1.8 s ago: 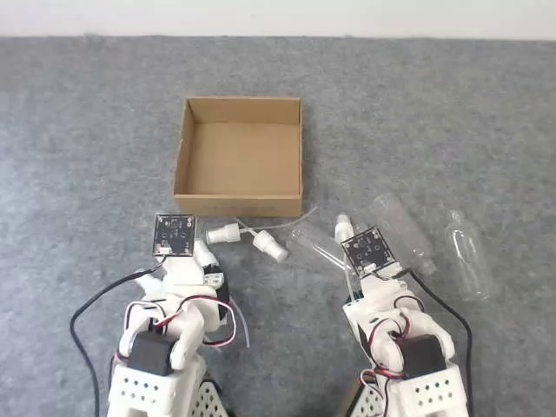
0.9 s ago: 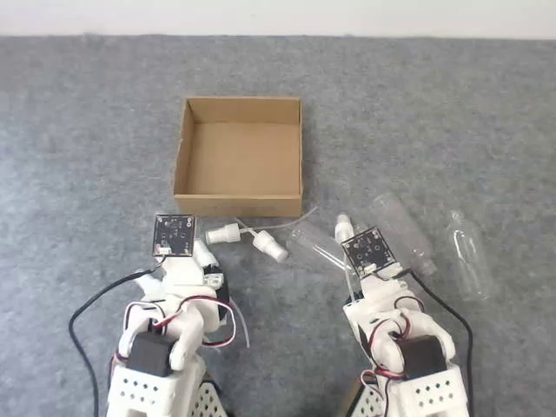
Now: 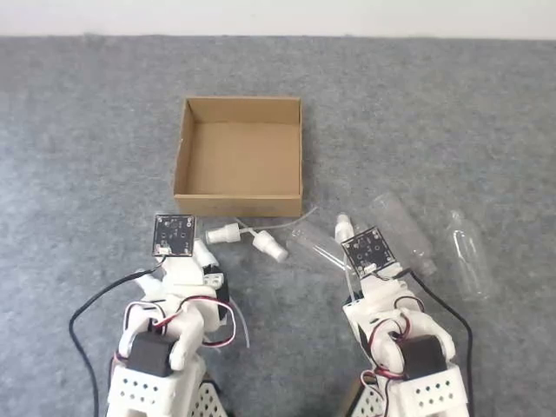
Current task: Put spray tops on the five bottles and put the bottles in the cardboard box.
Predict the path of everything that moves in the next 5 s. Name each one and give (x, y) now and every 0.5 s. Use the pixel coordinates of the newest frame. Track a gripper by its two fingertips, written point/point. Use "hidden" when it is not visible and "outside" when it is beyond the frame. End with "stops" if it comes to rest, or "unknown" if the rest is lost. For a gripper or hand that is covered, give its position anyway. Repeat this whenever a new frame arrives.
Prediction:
right gripper: (356, 293)/(369, 288) (356, 293)/(369, 288) (354, 293)/(367, 288) (345, 297)/(358, 291) (357, 292)/(370, 287) (412, 276)/(426, 275) (437, 283)/(452, 282) (446, 265)/(462, 262) (449, 250)/(466, 247) (451, 241)/(470, 237) (448, 238)/(478, 234)

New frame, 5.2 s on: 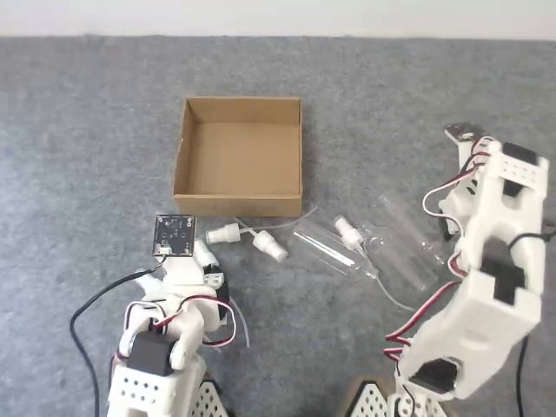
clear plastic bottle: hidden hidden hidden hidden hidden hidden hidden hidden (473, 294) hidden (407, 268)
right gripper: (445, 238)/(481, 234) (446, 239)/(487, 233) (457, 252)/(496, 242) (459, 268)/(497, 254) (458, 269)/(496, 255) (458, 271)/(494, 257) (455, 280)/(490, 264) (458, 278)/(495, 264) (444, 279)/(483, 263) (422, 281)/(465, 264) (377, 255)/(424, 242)

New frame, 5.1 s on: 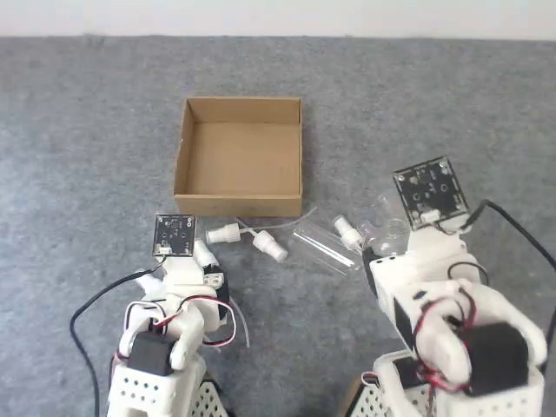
clear plastic bottle: (407, 268) (395, 252) (385, 236) (381, 238) (374, 242) (374, 242) (374, 242) (374, 242) (374, 242) (372, 239) (370, 236)
left gripper: (195, 273)/(211, 270) (195, 273)/(211, 270) (195, 273)/(211, 270) (195, 273)/(211, 270) (195, 273)/(211, 270) (195, 273)/(211, 270) (194, 272)/(210, 269) (189, 262)/(202, 260) (184, 245)/(193, 244) (186, 248)/(197, 247) (188, 251)/(202, 249)
right gripper: (367, 248)/(415, 236) (356, 226)/(402, 214) (349, 207)/(393, 195) (346, 208)/(390, 199) (342, 215)/(383, 208) (342, 215)/(383, 208) (342, 215)/(383, 208) (342, 215)/(383, 208) (342, 215)/(383, 208) (342, 213)/(381, 206) (340, 210)/(378, 203)

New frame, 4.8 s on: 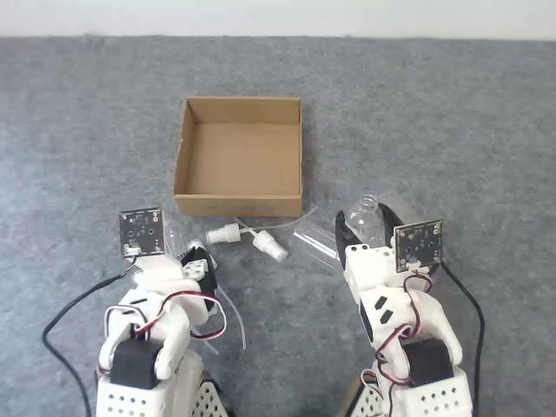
white spray top with tube: (208, 267) (208, 267) (208, 267) (207, 267) (205, 267) (201, 267) (199, 263) (197, 249) (194, 232) (180, 212) (164, 180)
left gripper: (189, 249)/(201, 248) (187, 253)/(205, 250) (186, 257)/(209, 251) (185, 260)/(212, 252) (184, 263)/(210, 253) (185, 259)/(204, 253) (185, 252)/(200, 247) (181, 235)/(197, 230) (175, 217)/(191, 211) (163, 199)/(180, 193) (148, 170)/(166, 164)

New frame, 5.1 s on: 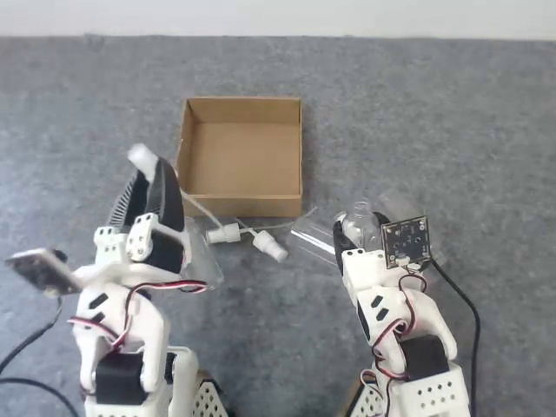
clear plastic bottle: (366, 241) (357, 236) (319, 231) (312, 232) (308, 233) (308, 233) (303, 235) stops
white spray top with tube: (161, 173) (141, 150) (125, 147) (145, 154) (173, 164) (187, 158) (199, 160) (191, 155) (220, 161) (246, 168) (266, 181)
left gripper: (145, 163)/(162, 157) (120, 143)/(140, 137) (99, 143)/(121, 135) (119, 150)/(141, 142) (144, 156)/(169, 152) (159, 151)/(184, 146) (170, 153)/(197, 149) (162, 148)/(188, 144) (193, 153)/(220, 150) (220, 159)/(250, 158) (245, 171)/(273, 173)
right gripper: (337, 221)/(374, 212) (327, 216)/(365, 206) (284, 216)/(320, 193) (277, 217)/(311, 192) (272, 217)/(304, 191) (272, 217)/(304, 191) (268, 220)/(299, 194) (266, 221)/(297, 195) (266, 222)/(297, 196) stops

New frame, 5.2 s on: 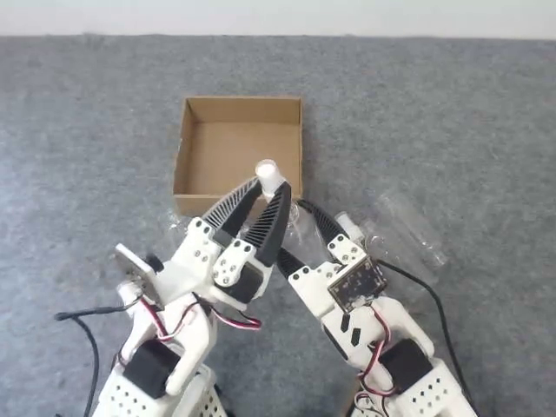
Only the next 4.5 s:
clear plastic bottle: (302, 238) (308, 236) (308, 236) (307, 237) (300, 241) (282, 255) (275, 260) (269, 264) (270, 266) (280, 259)
white spray top with tube: (278, 189) (285, 200) (294, 202) (292, 204) (282, 212) (259, 230) (249, 237) (240, 243) (239, 244) (255, 237)
left gripper: (260, 179)/(287, 182) (268, 185)/(295, 192) (273, 188)/(305, 201) (254, 177)/(288, 185) (239, 173)/(269, 178) (209, 173)/(226, 174) (213, 181)/(228, 183) (217, 189)/(232, 191) (227, 193)/(241, 196) (170, 182)/(186, 181)
right gripper: (268, 226)/(297, 201) (274, 224)/(306, 198) (274, 223)/(307, 198) (273, 225)/(306, 199) (267, 232)/(298, 204) (249, 249)/(275, 218) (242, 255)/(266, 222) (236, 260)/(259, 226) (237, 263)/(258, 229) (250, 256)/(275, 225)

